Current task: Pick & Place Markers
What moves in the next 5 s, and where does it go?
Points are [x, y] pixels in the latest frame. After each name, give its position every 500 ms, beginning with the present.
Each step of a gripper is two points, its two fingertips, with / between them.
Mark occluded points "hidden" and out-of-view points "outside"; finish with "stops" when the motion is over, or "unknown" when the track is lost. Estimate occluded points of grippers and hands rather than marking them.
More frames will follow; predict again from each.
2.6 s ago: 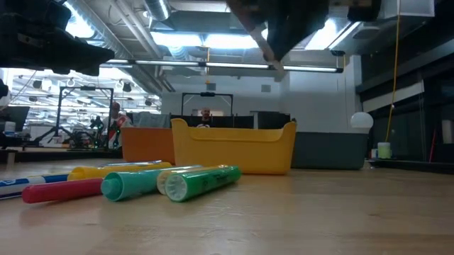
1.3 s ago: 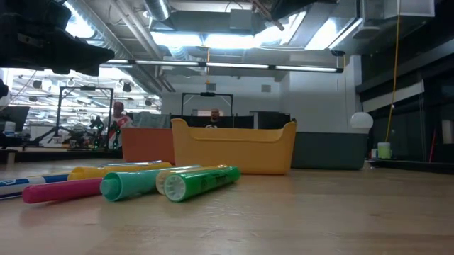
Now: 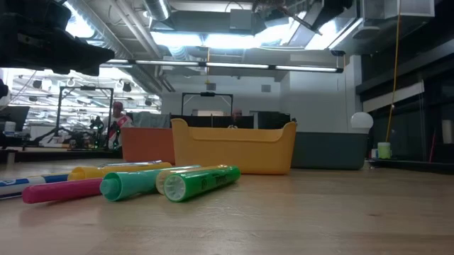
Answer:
white marker with brown cap: [299, 20] [310, 32] [309, 37] [311, 58] [315, 83] [317, 101] [317, 114] [317, 129] hidden hidden hidden
robot's right gripper: [313, 30]/[313, 30] [324, 39]/[324, 39] [326, 43]/[326, 43] [326, 65]/[326, 65] [334, 87]/[334, 87] [336, 103]/[335, 103] [324, 113]/[324, 113] [329, 130]/[328, 130] [328, 143]/[328, 143] [324, 154]/[324, 154] [326, 156]/[324, 155]

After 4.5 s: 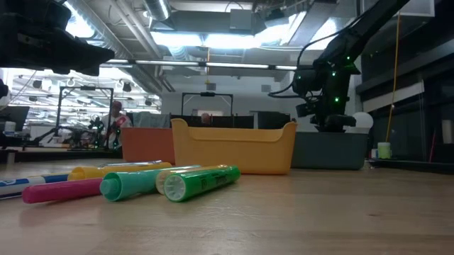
robot's right gripper: [324, 154]/[324, 154] [326, 156]/[324, 155] [326, 155]/[324, 154] [325, 148]/[325, 147] [321, 129]/[321, 129] [308, 90]/[308, 90] [289, 51]/[289, 51] [283, 30]/[283, 30] outside outside outside

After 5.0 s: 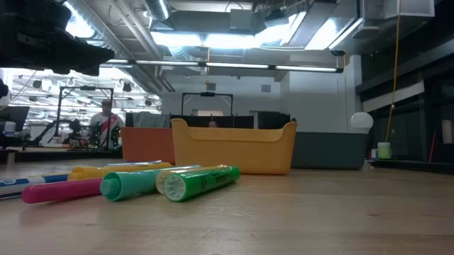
robot's right gripper: outside outside outside outside [242, 21]/[241, 21] [246, 32]/[230, 34] [246, 49]/[223, 50] [247, 70]/[219, 70] [251, 105]/[222, 104] [254, 137]/[224, 134] [258, 145]/[226, 141]

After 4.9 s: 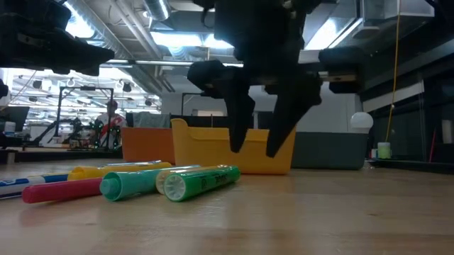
green marker: [203, 182] [203, 182] [203, 182] [203, 182] [205, 182] [211, 183] [209, 182] [214, 181] [191, 103] [171, 31] [165, 2]
robot's right gripper: [266, 155]/[233, 151] [239, 121]/[209, 118] [250, 151]/[218, 148] [248, 162]/[216, 158] [247, 173]/[216, 169] [250, 188]/[219, 184] [240, 187]/[229, 185] [245, 184]/[233, 183] [240, 134]/[230, 134] [178, 35]/[171, 37] outside/[161, 1]

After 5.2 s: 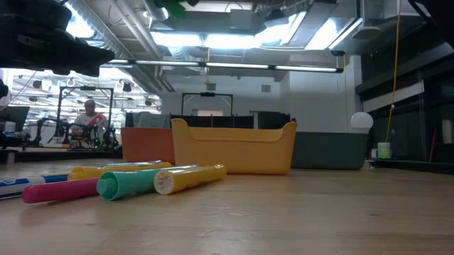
green marker: [165, 0] [156, 4] [162, 26] [192, 17] [202, 13] [204, 11] [204, 9] [204, 7] [203, 2] [200, 0] hidden
robot's left gripper: [114, 57]/[114, 57] [114, 57]/[114, 57] [114, 57]/[114, 57] [114, 57]/[114, 57] [114, 57]/[114, 57] [114, 57]/[114, 57] [113, 51]/[112, 51] [113, 22]/[112, 21] outside outside outside
robot's right gripper: [163, 5]/[161, 9] [158, 15]/[159, 19] [177, 41]/[178, 44] [204, 33]/[205, 36] [212, 25]/[213, 28] [211, 22]/[212, 25] [208, 16]/[210, 21] [208, 16]/[209, 20] [203, 5]/[204, 11] outside outside

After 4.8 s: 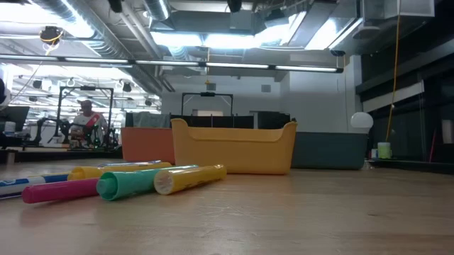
green marker: hidden hidden hidden hidden hidden hidden hidden hidden hidden [185, 9] [180, 27]
robot's left gripper: outside outside outside outside outside outside outside outside outside [189, 1]/outside [186, 22]/[188, 18]

